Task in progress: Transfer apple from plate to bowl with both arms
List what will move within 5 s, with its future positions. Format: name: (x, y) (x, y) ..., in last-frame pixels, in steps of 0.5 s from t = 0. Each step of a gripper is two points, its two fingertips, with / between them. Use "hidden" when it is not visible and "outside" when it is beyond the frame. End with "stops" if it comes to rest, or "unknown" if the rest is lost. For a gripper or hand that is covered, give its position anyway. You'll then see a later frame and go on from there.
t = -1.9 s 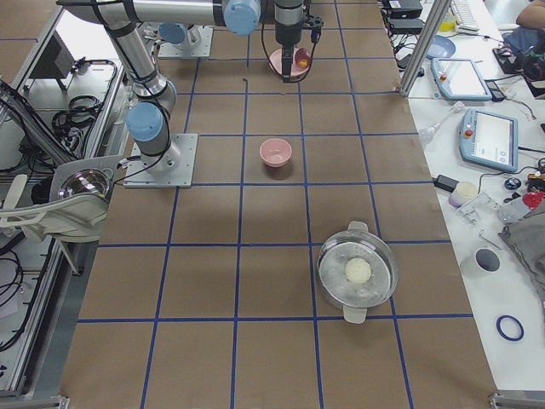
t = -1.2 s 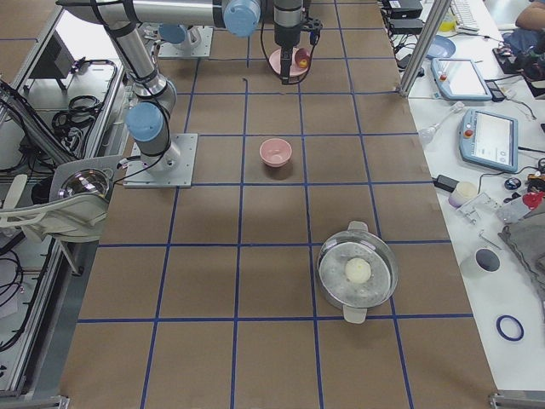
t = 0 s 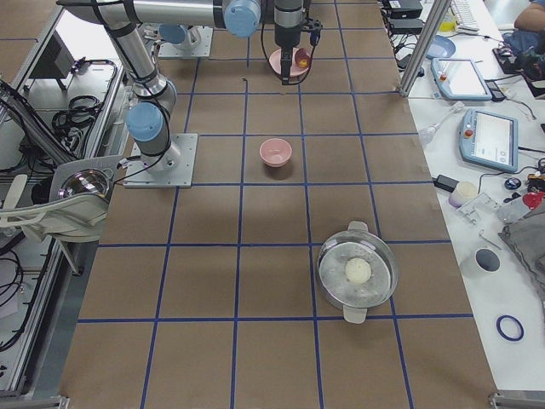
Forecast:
red apple: (302, 59) (302, 59) hidden hidden hidden (302, 58) (302, 57) (303, 52) (304, 44) (304, 37) (303, 33)
pink bowl: (275, 153) (275, 153) (275, 153) (275, 153) (275, 153) (275, 153) (275, 153) (276, 145) (278, 127) (281, 108) (277, 107)
robot's left gripper: outside outside (311, 7)/(314, 17) (309, 34)/(312, 45) (303, 47)/(306, 58) (301, 52)/(304, 62) (301, 54)/(304, 62) (304, 45)/(306, 54) (304, 37)/(306, 46) (304, 33)/(306, 41) (304, 29)/(305, 37)
robot's right gripper: (287, 68)/(285, 84) (288, 68)/(286, 84) (290, 72)/(288, 88) (292, 96)/(292, 113) (282, 130)/(283, 149) (274, 150)/(275, 168) (273, 158)/(273, 173) (272, 165)/(272, 167) (273, 144)/(273, 146) (278, 120)/(278, 121) (277, 120)/(277, 121)

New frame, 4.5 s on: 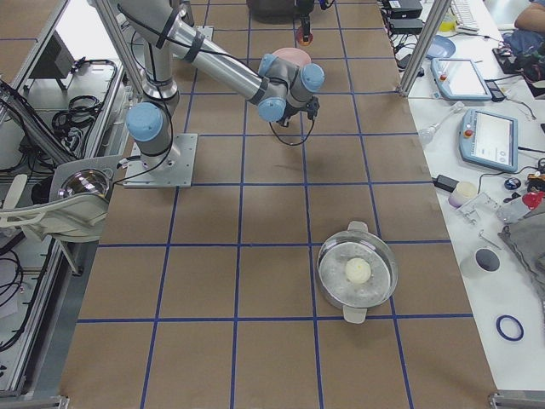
red apple: (304, 37) (303, 33) (302, 34) (300, 37) hidden hidden hidden (276, 96) (276, 100) (276, 103) (276, 107)
robot's left gripper: (304, 32)/(305, 41) (303, 29)/(305, 37) (303, 29)/(304, 37) (301, 32)/(303, 40) (296, 41)/(298, 49) (284, 64)/(287, 72) (278, 82)/(281, 92) (276, 91)/(279, 100) (276, 94)/(280, 104) (277, 95)/(280, 105) (278, 91)/(281, 102)
robot's right gripper: (278, 120)/(278, 121) (277, 120)/(277, 121) (273, 118)/(273, 119) (274, 116)/(273, 121) (289, 97)/(287, 114) (295, 74)/(293, 92) (295, 76)/(292, 92) (294, 81)/(292, 96) (295, 77)/(292, 93) stops

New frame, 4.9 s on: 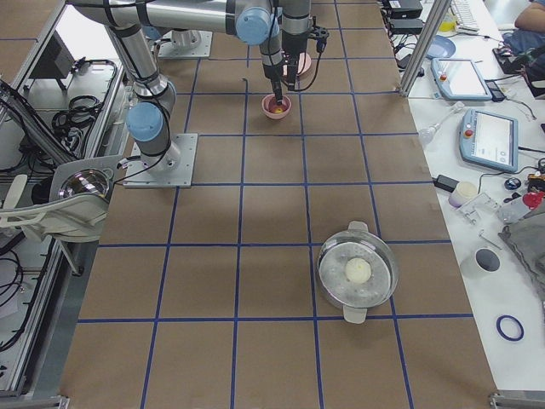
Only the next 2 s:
robot's left gripper: (278, 92)/(281, 103) (284, 78)/(288, 90) (294, 44)/(297, 56) (293, 1)/(296, 11) outside
robot's right gripper: (293, 74)/(291, 89) (293, 71)/(291, 87) (292, 65)/(289, 82) (289, 57)/(288, 74) (289, 58)/(288, 74)

